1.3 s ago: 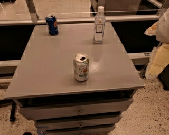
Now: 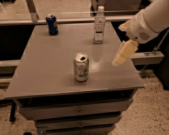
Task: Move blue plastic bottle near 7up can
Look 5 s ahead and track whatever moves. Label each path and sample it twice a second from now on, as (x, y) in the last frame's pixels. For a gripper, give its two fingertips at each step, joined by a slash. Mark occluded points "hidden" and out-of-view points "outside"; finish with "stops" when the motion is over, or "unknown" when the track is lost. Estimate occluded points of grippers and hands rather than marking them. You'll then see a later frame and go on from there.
clear plastic bottle with white cap: (99, 26) (99, 26) (99, 26) (99, 26) (99, 26) (99, 26) (99, 27) (99, 27) (103, 30) (108, 35) (109, 44)
robot gripper: (115, 64)/(119, 28) (98, 51)/(107, 19) (93, 40)/(105, 11) (94, 33)/(109, 6) (94, 30)/(109, 8) (92, 29)/(106, 13) (92, 28)/(101, 18) (94, 28)/(99, 22) (99, 30)/(103, 24) (103, 36)/(108, 29) (106, 46)/(110, 37)

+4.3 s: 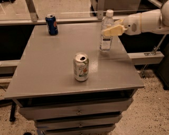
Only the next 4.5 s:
clear plastic bottle with white cap: (107, 32) (109, 41) (110, 50) (110, 57) (106, 59) (102, 60) (100, 60) (98, 60) stops
robot gripper: (102, 33)/(107, 26) (105, 43)/(109, 34) (108, 52)/(112, 43) (108, 60)/(112, 49) (104, 62)/(107, 50) (99, 63)/(103, 51) (96, 64)/(100, 51) (96, 65)/(100, 50) (99, 69)/(103, 46) (101, 73)/(105, 43)

